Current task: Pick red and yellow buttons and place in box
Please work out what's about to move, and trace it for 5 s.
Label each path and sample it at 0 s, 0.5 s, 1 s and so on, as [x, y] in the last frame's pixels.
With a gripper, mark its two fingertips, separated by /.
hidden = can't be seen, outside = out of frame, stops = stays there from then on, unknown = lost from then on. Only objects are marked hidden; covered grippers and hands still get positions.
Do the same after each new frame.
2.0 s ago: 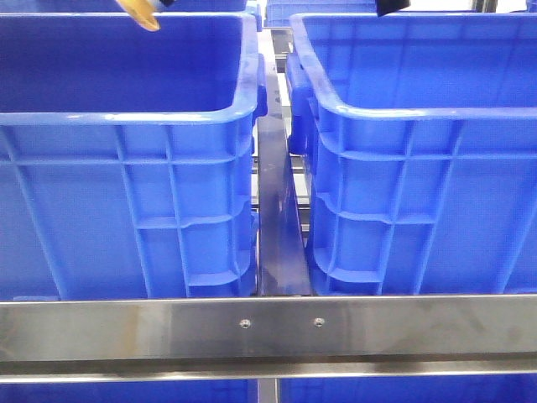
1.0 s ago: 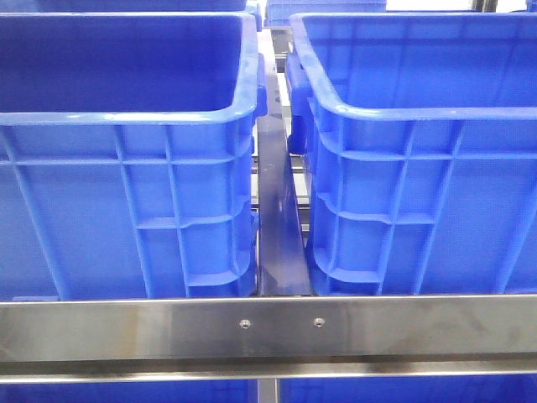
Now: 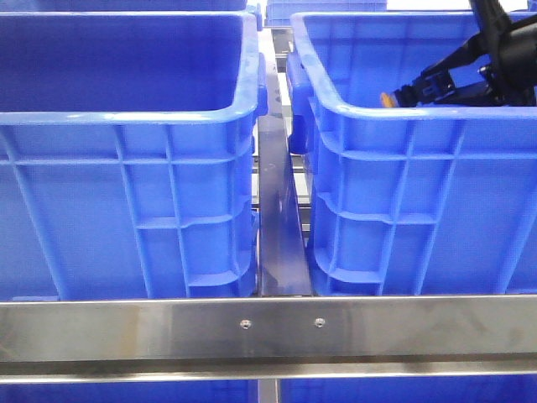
right gripper: [421, 74]/[435, 102] [422, 106]/[438, 133] [417, 103]/[445, 147] [419, 93]/[452, 143] [425, 78]/[461, 128] [431, 78]/[467, 128] [446, 20]/[487, 65] outside outside outside outside

